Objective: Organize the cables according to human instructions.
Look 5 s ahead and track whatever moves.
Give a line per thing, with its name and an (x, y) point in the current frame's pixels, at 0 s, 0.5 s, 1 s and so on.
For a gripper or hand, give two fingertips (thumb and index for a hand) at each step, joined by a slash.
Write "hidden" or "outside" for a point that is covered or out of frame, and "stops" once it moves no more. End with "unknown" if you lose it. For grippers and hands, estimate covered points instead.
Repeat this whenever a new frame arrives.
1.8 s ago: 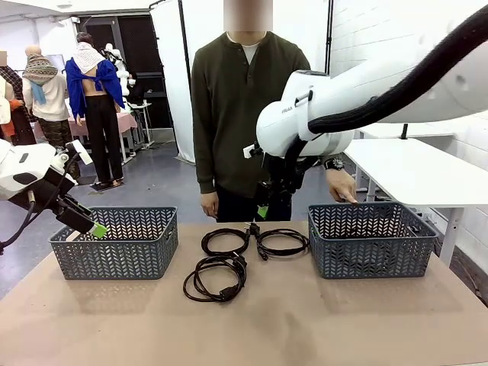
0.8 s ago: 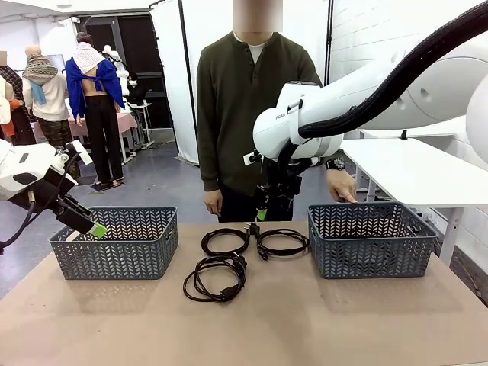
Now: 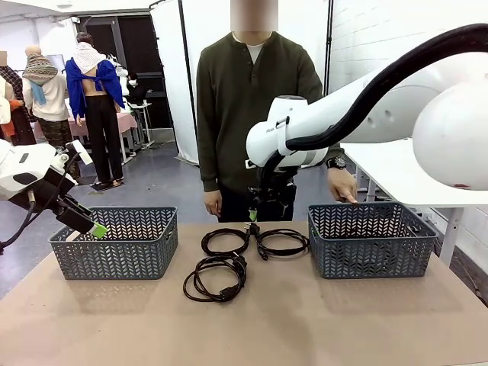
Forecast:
robot's right gripper: (279, 215)/(253, 219) (281, 225)/(254, 229) (281, 230)/(255, 234) (281, 231)/(255, 234) (278, 235)/(251, 236) (280, 239)/(253, 239) (280, 240)/(253, 240) (282, 243)/(255, 243) (281, 245)/(256, 246) (271, 247)/(258, 247) (264, 245)/(260, 245)

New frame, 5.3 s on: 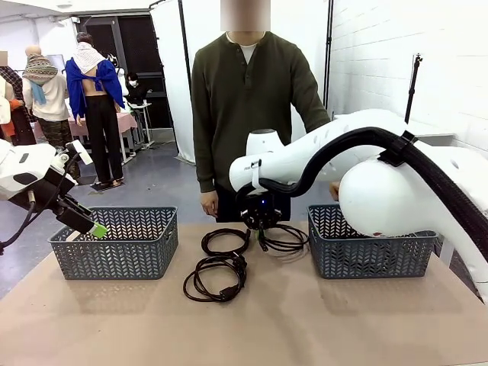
coiled black power cable: (281, 238) (269, 218) (266, 201) (270, 198) (272, 199) (292, 189) (327, 182) (355, 185) (360, 196) (364, 203) (364, 233)
hand on the right: (339, 201)/(357, 203) (318, 202)/(328, 205) (297, 204)/(302, 208) (291, 206)/(294, 210) stops
robot's right gripper: (262, 239)/(258, 239) (252, 217)/(248, 218) (261, 205)/(259, 206) (272, 204)/(271, 206) (272, 204)/(271, 206) (291, 193)/(291, 194) (328, 183)/(328, 184) (360, 187)/(361, 189) (365, 201)/(366, 203) (368, 207)/(370, 209) (369, 208)/(372, 214)

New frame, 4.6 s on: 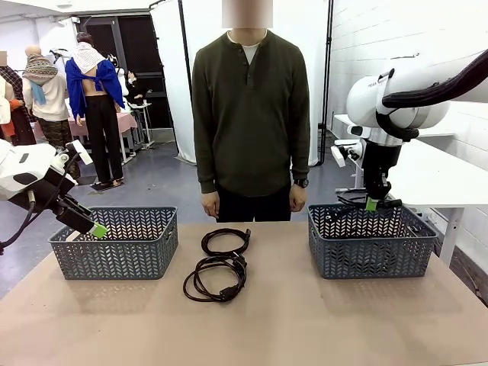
coiled black power cable: (364, 204) (364, 240) (364, 255) stops
hand on the left: (218, 213)/(216, 218) (218, 213)/(216, 218) (218, 213)/(216, 218) (218, 213)/(216, 218) (218, 213)/(216, 218) (218, 213)/(216, 218) (218, 213)/(216, 218) (219, 213)/(218, 218) (222, 212)/(221, 218) (226, 211)/(225, 217) (233, 211)/(231, 216)
robot's right gripper: (369, 208)/(370, 210) (368, 206)/(373, 214) (366, 196)/(373, 211) (367, 194)/(373, 209) (366, 194)/(372, 209) (354, 195)/(354, 208) (331, 204)/(321, 217) (318, 233)/(305, 252) stops

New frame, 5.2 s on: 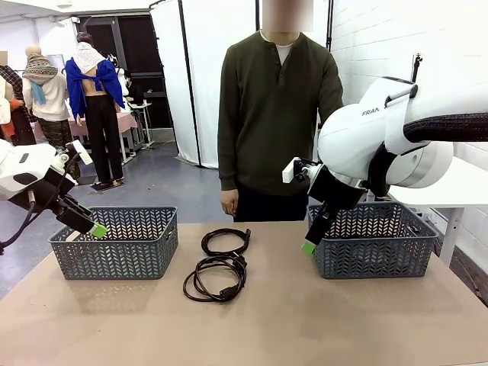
hand on the left: (236, 211)/(234, 217) (233, 211)/(232, 217) (221, 212)/(220, 218) (216, 212)/(215, 217) stops
robot's right gripper: (319, 231)/(306, 251) (319, 231)/(306, 251) (315, 228)/(296, 245) (298, 235)/(265, 241) (283, 249)/(246, 249) (284, 245)/(248, 245) (284, 250)/(247, 249) (283, 263)/(246, 256) (272, 272)/(238, 262) (262, 280)/(229, 270) (261, 282)/(229, 272)

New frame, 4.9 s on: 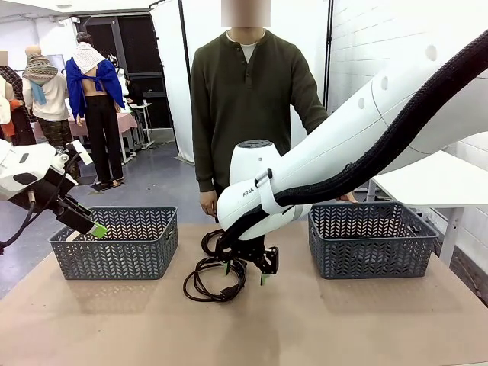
coiled black power cable: (217, 278) (217, 278) (217, 278) (217, 278) (217, 278) (217, 278) (218, 279) (222, 280) (225, 277) (229, 267) (244, 255)
hand on the right: (339, 201)/(357, 202) (339, 201)/(357, 202) (339, 201)/(357, 202) (339, 201)/(357, 202) (339, 201)/(357, 202) (339, 201)/(357, 202) (339, 200)/(357, 202) (339, 200)/(357, 202) (339, 200)/(357, 202) (335, 200)/(352, 203) (316, 203)/(327, 207)
robot's right gripper: (261, 283)/(228, 273) (262, 282)/(229, 272) (261, 284)/(229, 273) (262, 288)/(230, 279) (263, 290)/(232, 282) (264, 292)/(233, 284) (265, 295)/(237, 288) (255, 292)/(244, 289) (252, 290)/(247, 289) (255, 272)/(250, 271) (276, 242)/(271, 243)

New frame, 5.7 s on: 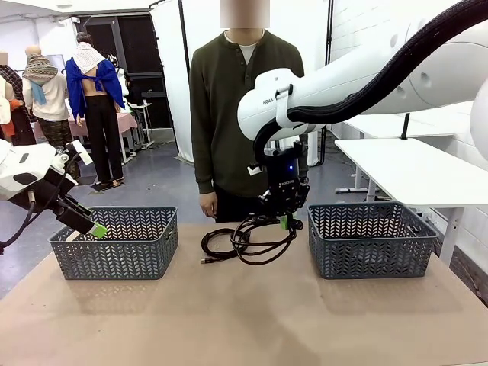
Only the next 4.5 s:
coiled black power cable: (265, 239) (282, 228) (298, 218) (334, 205) (356, 197) (355, 197) (357, 198) (359, 199) (365, 204) (364, 209)
robot's right gripper: (290, 227)/(286, 228) (290, 226)/(285, 228) (317, 207)/(313, 209) (356, 191)/(354, 193) (362, 184)/(361, 186) (361, 185)/(360, 187) (361, 185)/(360, 186) (363, 187)/(362, 189) (364, 191)/(365, 193) (362, 197)/(363, 199)

